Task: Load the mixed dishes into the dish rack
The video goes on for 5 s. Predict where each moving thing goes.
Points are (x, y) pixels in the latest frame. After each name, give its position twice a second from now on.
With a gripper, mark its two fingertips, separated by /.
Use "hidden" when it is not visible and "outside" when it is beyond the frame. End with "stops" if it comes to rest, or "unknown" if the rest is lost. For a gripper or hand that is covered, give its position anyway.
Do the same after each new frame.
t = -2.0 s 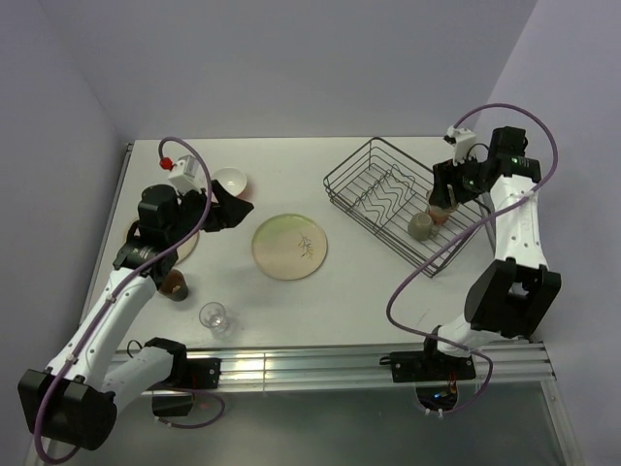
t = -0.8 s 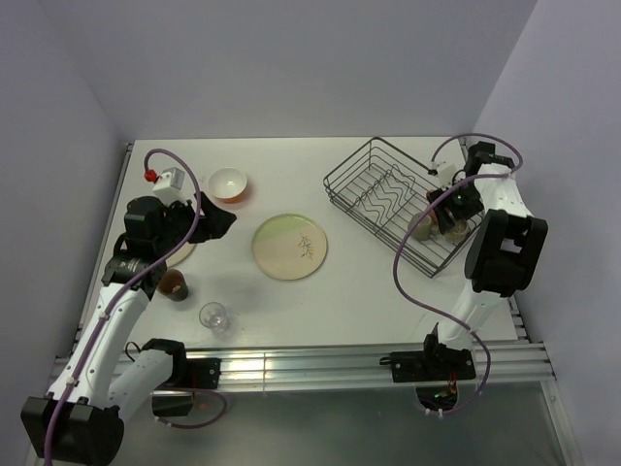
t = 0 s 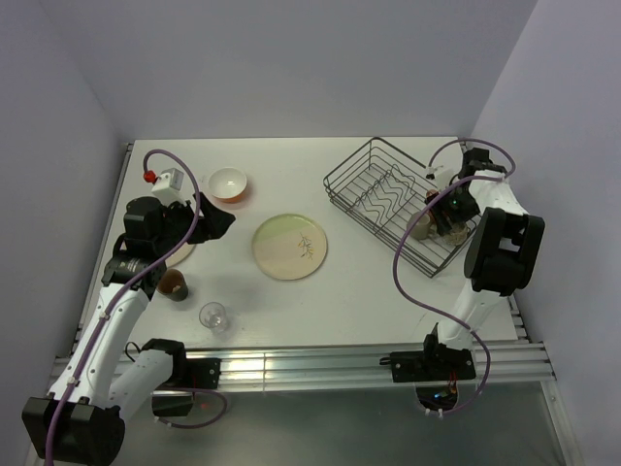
clear drinking glass: (214, 317) (214, 317) (214, 317) (214, 317) (214, 317) (214, 317) (214, 317) (214, 317) (216, 317) (258, 249) (293, 193)
robot's left gripper: (210, 219)/(233, 216) (209, 220)/(232, 217) (209, 220)/(232, 217) (208, 220)/(231, 216) (209, 223)/(232, 219) (209, 248)/(229, 242) (231, 300)/(247, 293) (219, 308)/(234, 301) (224, 309)/(230, 307) (265, 249)/(266, 248) (300, 192)/(300, 192)
robot's right gripper: (441, 234)/(460, 224) (438, 232)/(457, 223) (436, 233)/(455, 224) (435, 234)/(458, 224) (439, 229)/(463, 217) (423, 203)/(445, 184) (349, 226)/(362, 207) (343, 236)/(355, 219) (342, 235)/(354, 219) (337, 243)/(344, 223) (322, 186)/(330, 193)

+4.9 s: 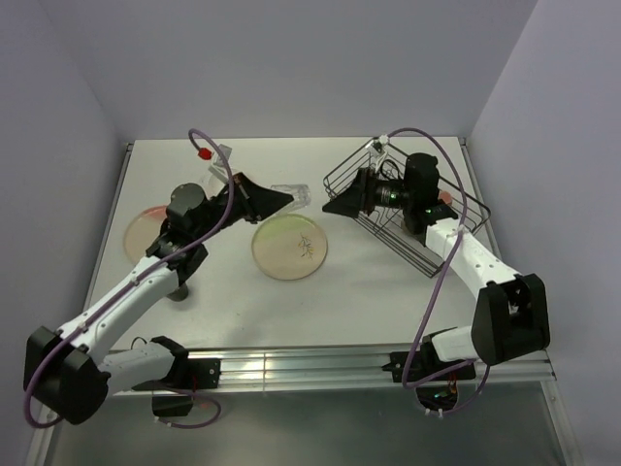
clear drinking glass: (290, 197) (300, 184) (298, 184) (299, 191) (303, 193) (347, 187) (390, 182) (427, 208) (428, 227) (413, 231) (407, 229)
robot's left gripper: (291, 196)/(291, 196) (300, 185)/(300, 185) (297, 186)/(297, 186) (296, 191)/(297, 191) (298, 194)/(298, 194) (293, 197)/(298, 198) (257, 199)/(275, 199) (215, 219)/(244, 216) (207, 225)/(238, 221) (206, 228)/(237, 223) (204, 229)/(236, 224)
robot's right gripper: (323, 206)/(332, 203) (316, 174)/(319, 189) (315, 169)/(315, 186) (316, 169)/(314, 184) (303, 181)/(303, 188) (309, 187)/(309, 191) (372, 171)/(382, 169) (428, 204)/(442, 196) (424, 231)/(438, 223) (404, 232)/(417, 224) (393, 232)/(407, 226)

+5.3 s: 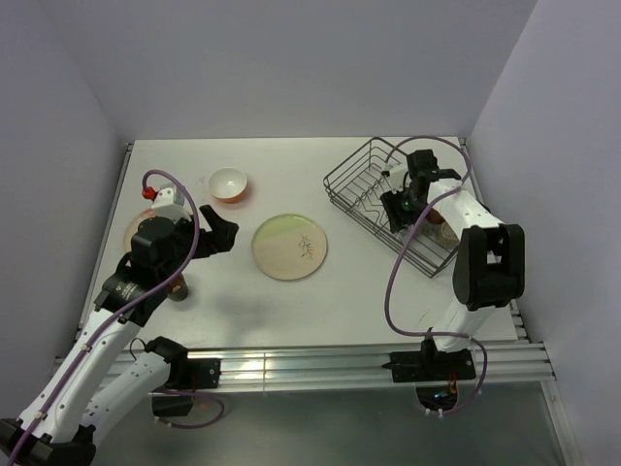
dark mug with brown interior: (174, 285) (174, 285) (174, 285) (174, 285) (174, 285) (178, 283) (213, 254) (259, 230) (278, 213) (296, 204) (300, 200)
robot's left gripper: (204, 229)/(235, 224) (204, 230)/(235, 224) (198, 238)/(227, 229) (177, 273)/(198, 259) (178, 285)/(191, 276) (185, 277)/(187, 276) (219, 243)/(221, 242) (261, 223)/(262, 223) (279, 208)/(280, 207) (294, 200)/(295, 199) (299, 195)/(299, 194)
robot's right gripper: (393, 231)/(407, 225) (392, 233)/(412, 224) (397, 217)/(419, 204) (362, 215)/(376, 199) (351, 224)/(363, 210) (350, 227)/(361, 212) (347, 227)/(357, 212) (338, 222)/(348, 213) (329, 202)/(335, 205) (305, 198)/(314, 209) (301, 190)/(304, 203)

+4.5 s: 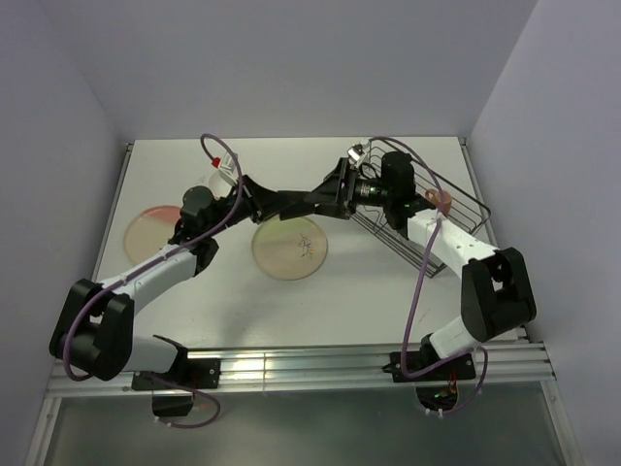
dark mug with brown interior: (297, 204) (300, 200) (302, 199) (304, 202) (312, 202) (362, 199) (412, 222) (433, 230) (431, 236) (428, 241) (429, 243)
robot's left gripper: (295, 199)/(295, 198) (299, 195)/(299, 194) (299, 193)/(299, 192) (298, 198)/(300, 192) (286, 199)/(292, 194) (263, 209)/(277, 205) (245, 222)/(264, 216) (241, 227)/(260, 221) (238, 231)/(257, 224) stops
robot's right gripper: (304, 199)/(313, 210) (301, 189)/(304, 202) (302, 190)/(303, 200) (303, 198)/(304, 204) (315, 197)/(317, 201) (361, 193)/(371, 188) (414, 223)/(432, 215) (430, 229)/(449, 222) (427, 233)/(445, 228) (423, 240)/(441, 233) (423, 243)/(440, 236)

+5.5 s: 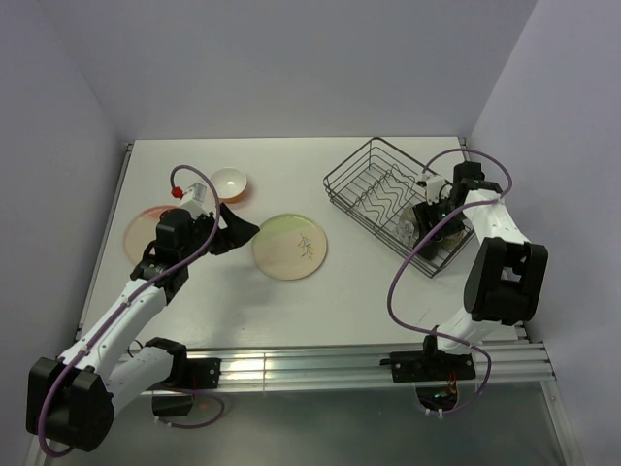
green and cream plate: (289, 247) (289, 247) (289, 247) (289, 247) (289, 247) (289, 247) (285, 250) (278, 255) (277, 260) (277, 263) (282, 271)
robot's left gripper: (237, 234)/(257, 227) (237, 234)/(257, 227) (235, 237)/(255, 230) (235, 253)/(257, 243) (242, 257)/(254, 251) (247, 253)/(255, 251) (250, 252)/(250, 252) (240, 253)/(240, 253) (240, 255)/(240, 255) (239, 256)/(239, 256) (245, 261)/(245, 261)
robot's right gripper: (421, 244)/(438, 237) (419, 244)/(442, 235) (426, 225)/(450, 214) (370, 222)/(388, 199) (310, 247)/(320, 229) (306, 245)/(317, 229) (307, 247)/(315, 228) (296, 231)/(296, 208) (276, 232)/(271, 210) (268, 238)/(262, 217) (274, 248)/(267, 228)

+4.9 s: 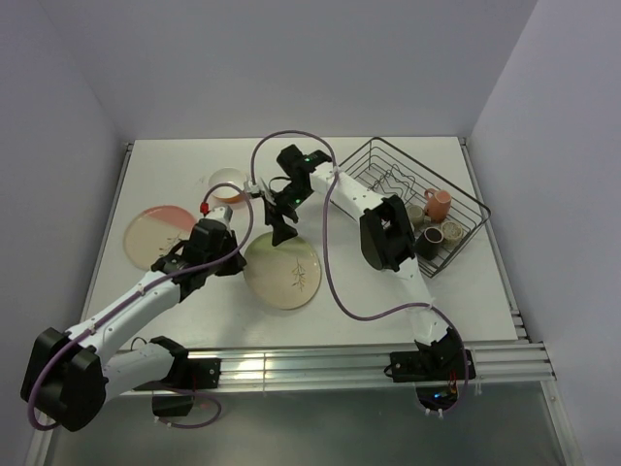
green and cream plate: (281, 271) (284, 274) (285, 275) (284, 281) (286, 280) (288, 280) (291, 279) (300, 273) (304, 266) (305, 254) (317, 195)
robot's left gripper: (244, 261)/(244, 261) (248, 261)/(248, 261) (249, 260)/(249, 260) (249, 263)/(249, 263) (251, 259)/(251, 259) (252, 248)/(261, 249) (246, 245)/(268, 247) (262, 243)/(284, 255) (271, 245)/(289, 260) (252, 227)/(277, 241) (226, 212)/(256, 223)
robot's right gripper: (273, 247)/(266, 227) (283, 258)/(273, 240) (282, 257)/(275, 246) (284, 260)/(278, 251) (287, 256)/(283, 249) (291, 252)/(289, 247) (296, 250)/(295, 247) (302, 242)/(301, 240) (306, 240)/(305, 236) (307, 228)/(307, 224) (326, 174)/(328, 170)

